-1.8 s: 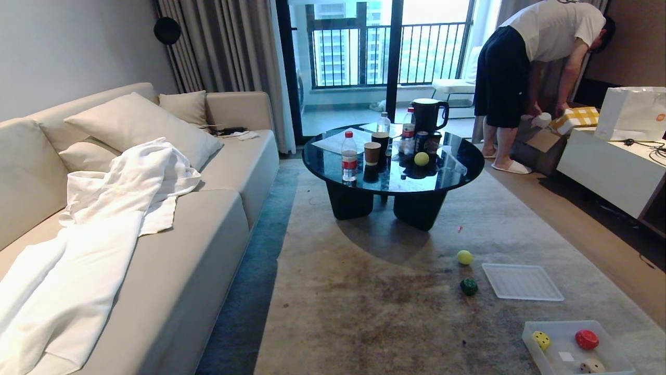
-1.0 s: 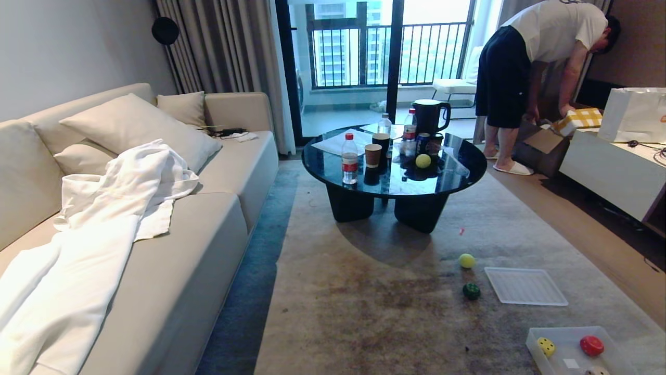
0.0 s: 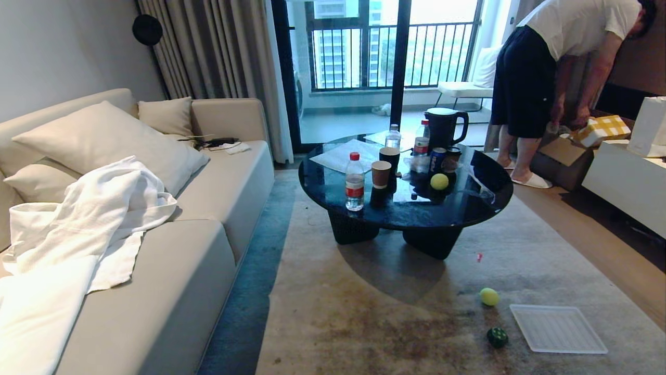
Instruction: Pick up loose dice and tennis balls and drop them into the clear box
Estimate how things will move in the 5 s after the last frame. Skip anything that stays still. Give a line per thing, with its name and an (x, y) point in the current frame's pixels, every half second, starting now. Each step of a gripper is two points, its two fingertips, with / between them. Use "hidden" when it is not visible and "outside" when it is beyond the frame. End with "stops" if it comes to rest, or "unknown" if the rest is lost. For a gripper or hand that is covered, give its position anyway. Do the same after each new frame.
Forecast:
green die: (497, 336) (511, 364) hidden (484, 363) (436, 339) (383, 325) (368, 321) (368, 307) (368, 292) (369, 276) (370, 261)

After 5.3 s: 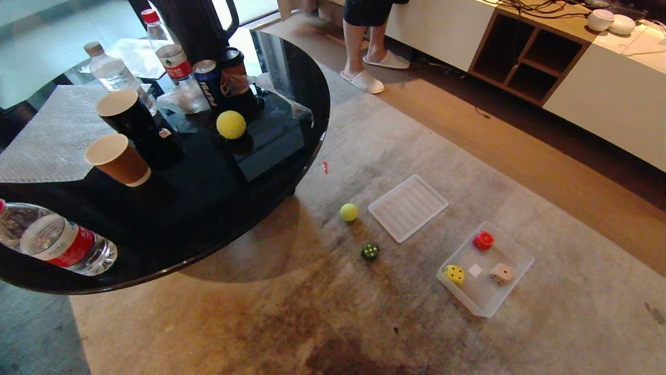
green die: (370, 251) (371, 237) (373, 222) (375, 209) (377, 201) (376, 200) (411, 206) (424, 208) stops
robot's right gripper: outside outside outside outside outside outside outside outside outside (592, 247)/(593, 247) (486, 208)/(487, 208)

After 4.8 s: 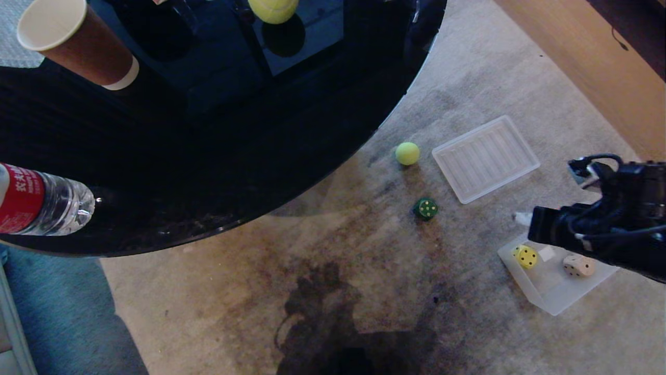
green die: (425, 208) (425, 208) (425, 208) (425, 208) (425, 208) (425, 208) (425, 208) (437, 201) (490, 202) (548, 220) hidden
robot's right gripper: (517, 215)/(518, 215) (464, 225)/(477, 224) (444, 223)/(470, 215) (422, 221)/(449, 204) (420, 226)/(446, 206) (417, 219)/(444, 198) (417, 210)/(434, 197) (422, 202)/(436, 192) (472, 181)/(492, 176) (570, 252)/(599, 250) outside

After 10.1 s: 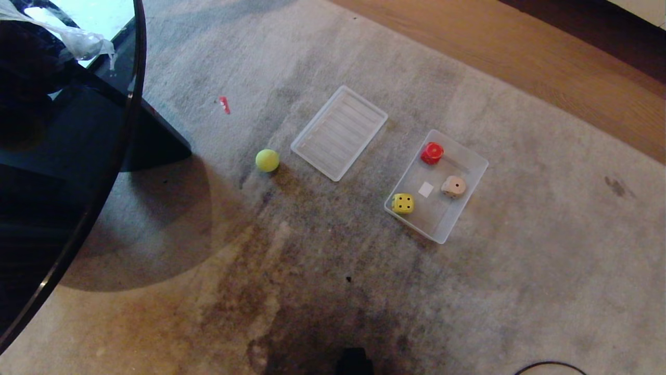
green die: hidden hidden hidden hidden hidden (545, 205) (473, 181) (450, 199) (436, 204) stops
robot's right gripper: outside outside outside outside (634, 262)/outside (528, 190)/(552, 194) (465, 174)/(482, 176) (442, 193)/(458, 194) (435, 192)/(457, 194) (456, 184)/(480, 186) (553, 192)/(554, 192)

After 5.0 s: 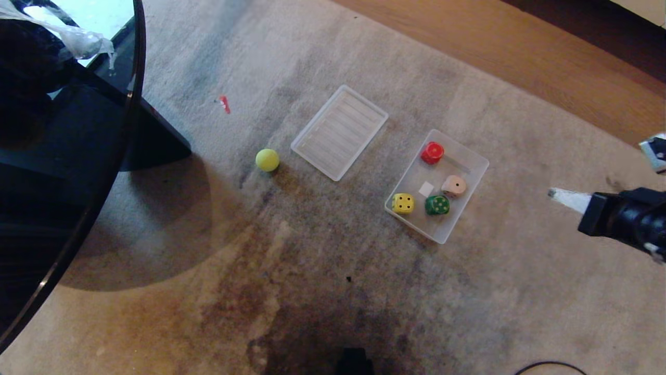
green die: (437, 205) (437, 205) (437, 205) (437, 205) (437, 205) (437, 205) (464, 216) (522, 249) (566, 284) (576, 303) (581, 333)
robot's right gripper: (553, 192)/(554, 192) (653, 334)/(654, 334) outside outside outside stops

